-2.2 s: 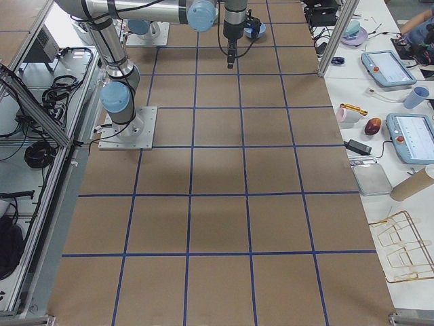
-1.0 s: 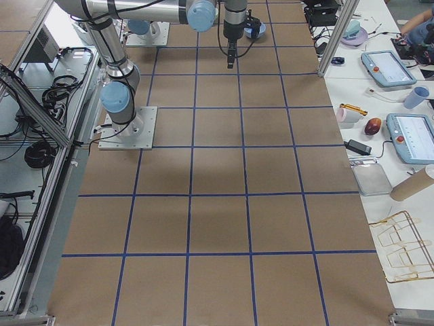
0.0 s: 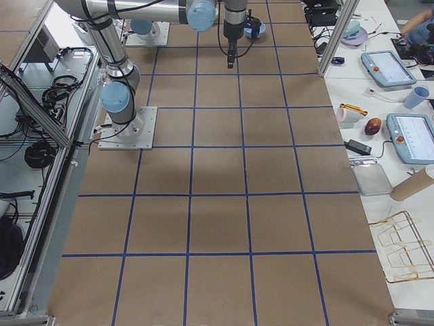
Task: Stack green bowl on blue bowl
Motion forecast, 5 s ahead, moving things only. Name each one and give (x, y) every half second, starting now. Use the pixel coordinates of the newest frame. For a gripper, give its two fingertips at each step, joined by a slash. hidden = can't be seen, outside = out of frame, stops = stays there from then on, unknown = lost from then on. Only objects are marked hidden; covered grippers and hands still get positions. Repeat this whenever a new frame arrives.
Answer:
robot's left gripper: outside outside outside outside/(213, 0) (208, 3)/(207, 9) (205, 10)/(204, 15) (204, 12)/(203, 17) (203, 14)/(203, 18) stops

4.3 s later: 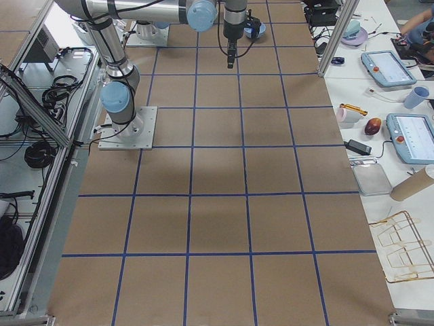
green bowl: hidden hidden hidden hidden hidden hidden hidden (247, 1) (250, 6) (254, 10) (258, 15)
robot's left gripper: (203, 17)/(203, 18) (203, 17)/(203, 18) (203, 15)/(203, 16) (205, 11)/(205, 11) (209, 4)/(209, 4) outside outside (239, 3)/(239, 3) (245, 10)/(245, 11) (248, 14)/(248, 14) (250, 18)/(250, 18)

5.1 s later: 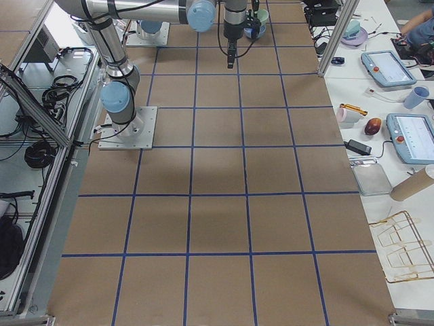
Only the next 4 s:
robot's left gripper: (250, 18)/(250, 18) (252, 18)/(252, 19) (251, 19)/(252, 20) (250, 15)/(252, 17) (246, 3)/(249, 7) outside outside outside outside

